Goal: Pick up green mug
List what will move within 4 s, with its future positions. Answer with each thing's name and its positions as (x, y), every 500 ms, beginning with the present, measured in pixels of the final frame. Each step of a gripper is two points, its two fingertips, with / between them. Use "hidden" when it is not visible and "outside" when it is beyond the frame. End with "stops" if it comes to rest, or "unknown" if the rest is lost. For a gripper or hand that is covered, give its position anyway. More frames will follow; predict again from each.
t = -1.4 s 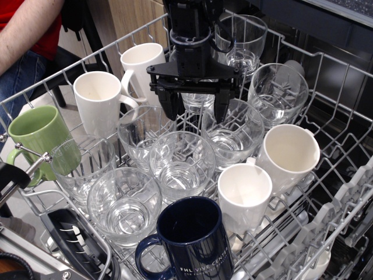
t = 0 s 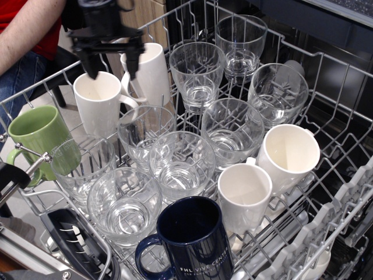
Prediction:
green mug: (44, 144) (44, 144) (44, 144) (44, 144) (44, 144) (44, 143) (49, 134) (59, 115) (50, 98)
black robot gripper: (94, 79)/(132, 80) (66, 87)/(103, 90) (40, 97)/(74, 103) (28, 105)/(60, 112) (37, 122)/(68, 129) (49, 129)/(71, 135) (59, 125)/(72, 129) (71, 107)/(83, 110) (63, 88)/(76, 93)

